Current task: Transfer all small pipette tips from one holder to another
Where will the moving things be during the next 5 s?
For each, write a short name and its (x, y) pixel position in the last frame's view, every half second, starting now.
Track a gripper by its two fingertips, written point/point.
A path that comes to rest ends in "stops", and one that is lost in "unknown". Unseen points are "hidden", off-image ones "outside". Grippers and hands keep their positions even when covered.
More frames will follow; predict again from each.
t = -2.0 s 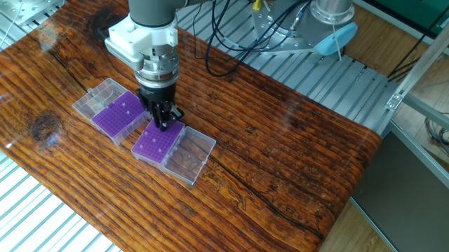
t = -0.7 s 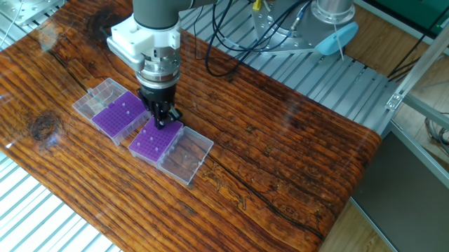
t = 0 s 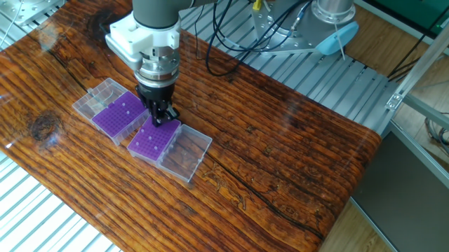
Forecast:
small clear pipette tip: (156, 126) (155, 125) (153, 122) (152, 120) (149, 118) (143, 114) (136, 110) (129, 107) (123, 106) (117, 105) (115, 107)
gripper: (157, 123)/(157, 123) (156, 121)/(156, 121) (155, 119)/(155, 119) (153, 116)/(153, 116) (150, 113)/(149, 113) (139, 106)/(138, 106) (133, 103)/(132, 102) (131, 103)/(131, 102) (125, 101)/(125, 101) (119, 101)/(119, 101) (116, 104)/(116, 103)

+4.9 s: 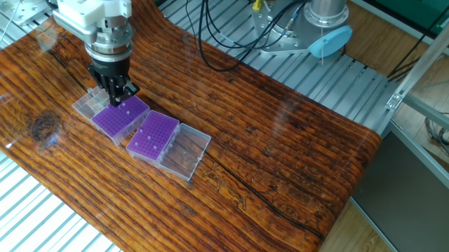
gripper: (117, 103)/(116, 103) (115, 105)/(115, 105) (114, 106)/(114, 105) (115, 106)/(115, 106) (115, 107)/(115, 107) (115, 108)/(114, 107) (115, 109)/(115, 109) (114, 110)/(114, 109) (113, 111)/(113, 111) (113, 113)/(113, 113) (121, 113)/(114, 109)

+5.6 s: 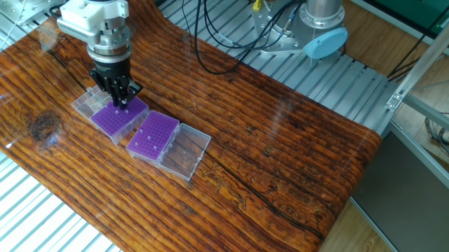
gripper: (125, 108)/(117, 105) (127, 104)/(120, 100) (133, 103)/(126, 99) (141, 113)/(134, 109) (145, 120)/(138, 116) (145, 124)/(137, 120) (146, 129)/(138, 125) stops

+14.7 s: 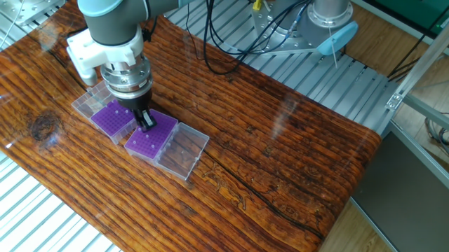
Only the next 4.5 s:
gripper: (147, 130)/(142, 122) (147, 129)/(142, 121) (147, 130)/(141, 121) (144, 132)/(138, 124) (140, 125)/(140, 124) (140, 120)/(139, 119) (138, 120)/(138, 120) (141, 124)/(138, 119) (142, 125)/(139, 120) (141, 129)/(137, 122)

